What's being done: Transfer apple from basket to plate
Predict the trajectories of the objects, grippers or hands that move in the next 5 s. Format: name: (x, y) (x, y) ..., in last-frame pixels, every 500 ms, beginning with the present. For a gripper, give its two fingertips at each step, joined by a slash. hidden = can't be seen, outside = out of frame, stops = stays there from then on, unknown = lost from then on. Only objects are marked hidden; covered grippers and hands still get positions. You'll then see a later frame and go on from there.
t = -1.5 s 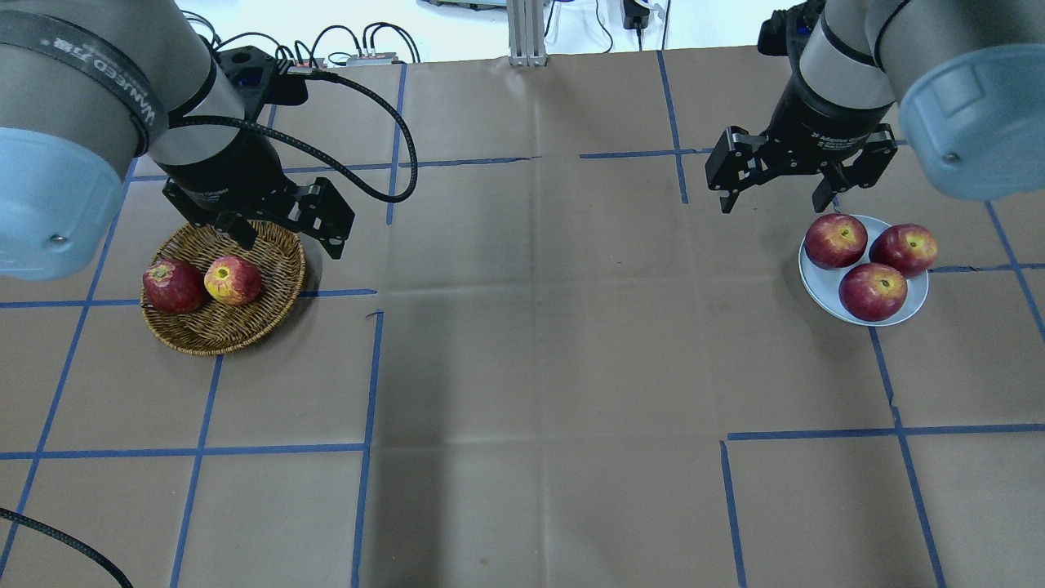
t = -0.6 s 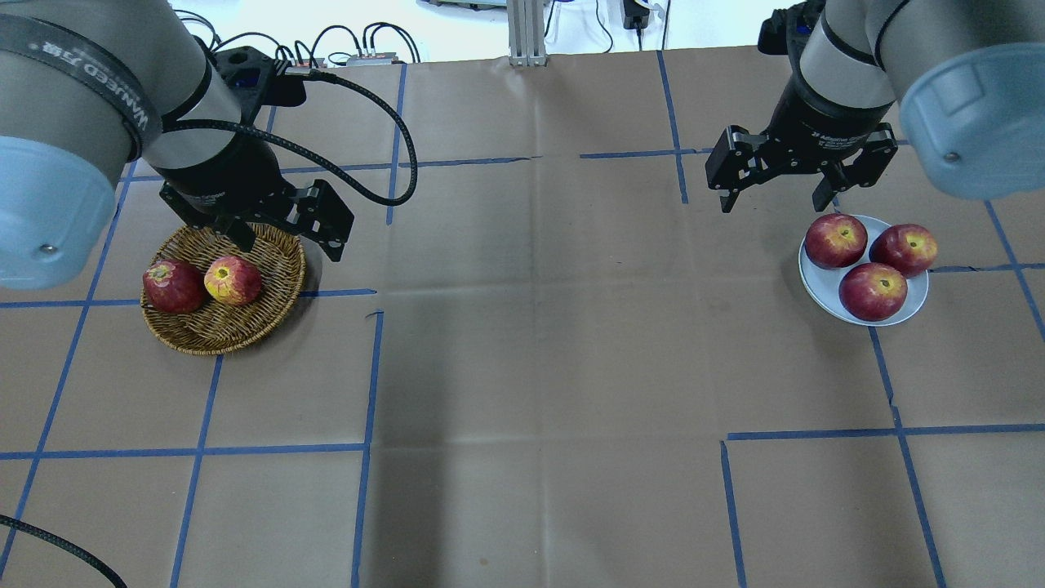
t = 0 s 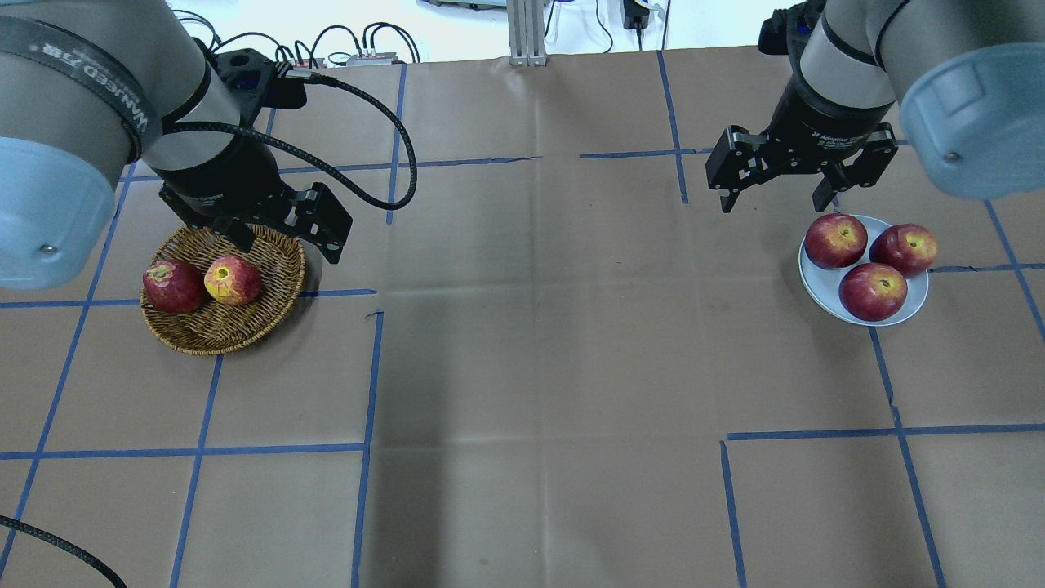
red-yellow apple: (233, 281) (233, 281) (233, 281) (233, 281) (233, 281) (233, 281) (232, 281) (237, 272) (246, 259) (339, 241) (446, 242)
robot's left gripper: (253, 245)/(332, 255) (226, 254)/(298, 271) (189, 259)/(248, 279) (189, 268)/(243, 283) (200, 257)/(249, 278) (207, 255)/(253, 276) (216, 265)/(260, 286) (224, 276)/(264, 296) (231, 262)/(258, 276) (326, 234)/(355, 245) (456, 238)/(486, 247)

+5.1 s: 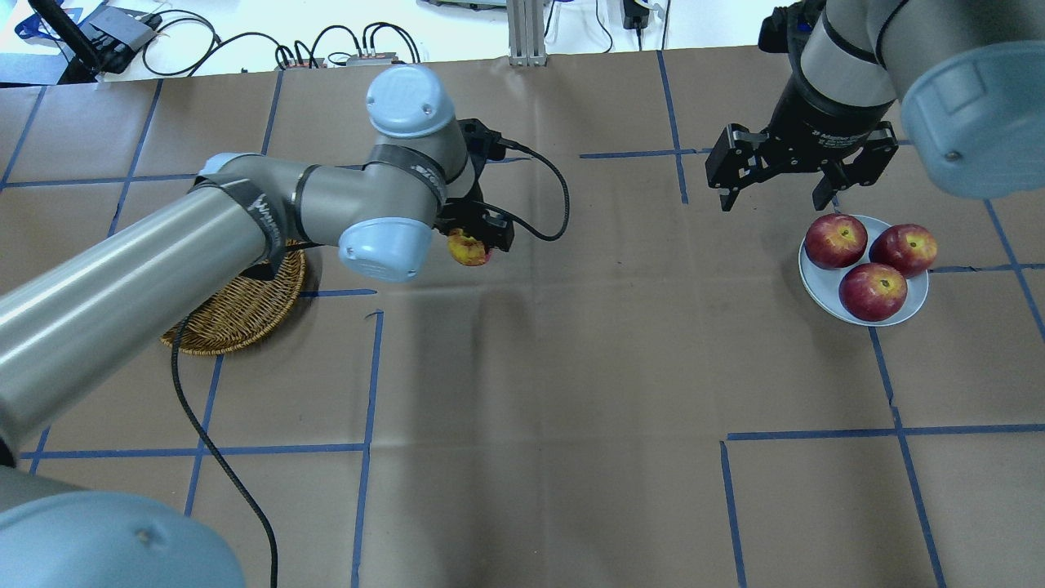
red-yellow apple: (470, 243) (492, 250) (514, 256) (532, 261) stops
robot's left gripper: (474, 242)/(505, 251) (505, 253)/(535, 263) (509, 256)/(544, 268) (505, 247)/(552, 263) (480, 210)/(538, 228) (365, 193)/(433, 210) (263, 214)/(343, 225) (258, 226)/(337, 235) (258, 235)/(337, 245) stops
robot's right gripper: (728, 203)/(813, 202) (728, 203)/(813, 203) (728, 203)/(813, 203) (728, 203)/(813, 203) (728, 203)/(812, 203) (727, 199)/(812, 199) (697, 178)/(782, 181) (583, 180)/(661, 185) (517, 202)/(584, 207) (512, 225)/(572, 230) (516, 244)/(573, 248)

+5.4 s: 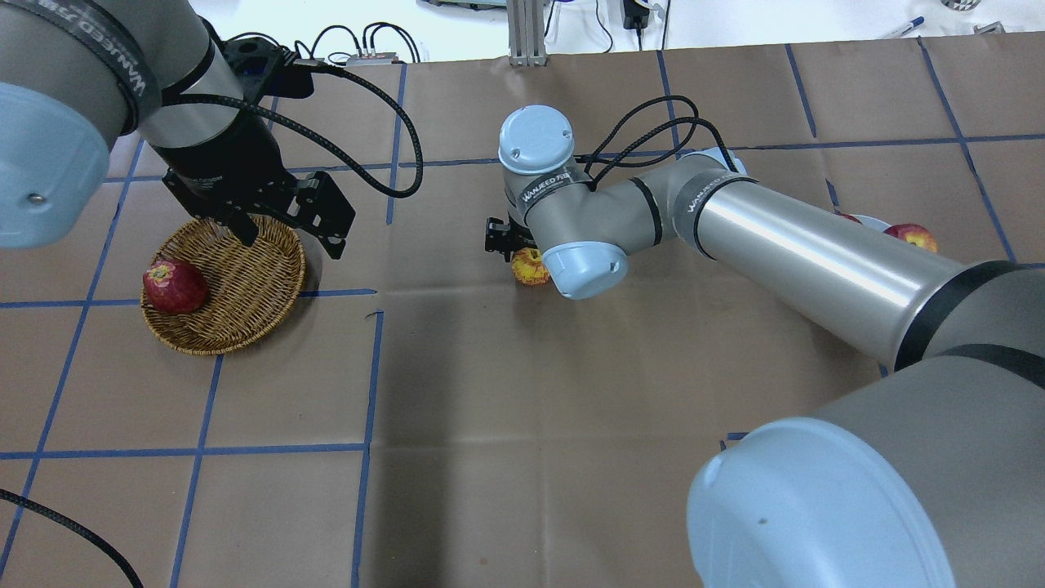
red-yellow apple: (534, 261) (532, 257) (595, 224) (776, 189) (892, 206) (902, 229) (899, 233) (894, 236) stops
robot's right gripper: (513, 256)/(567, 259) (518, 258)/(554, 260) (570, 212)/(607, 213) (770, 181)/(813, 176) (860, 215)/(900, 211) (874, 233)/(912, 229) (870, 237)/(906, 233) (864, 238)/(915, 232) (875, 209)/(941, 200) (831, 187)/(910, 183) (734, 213)/(820, 209)

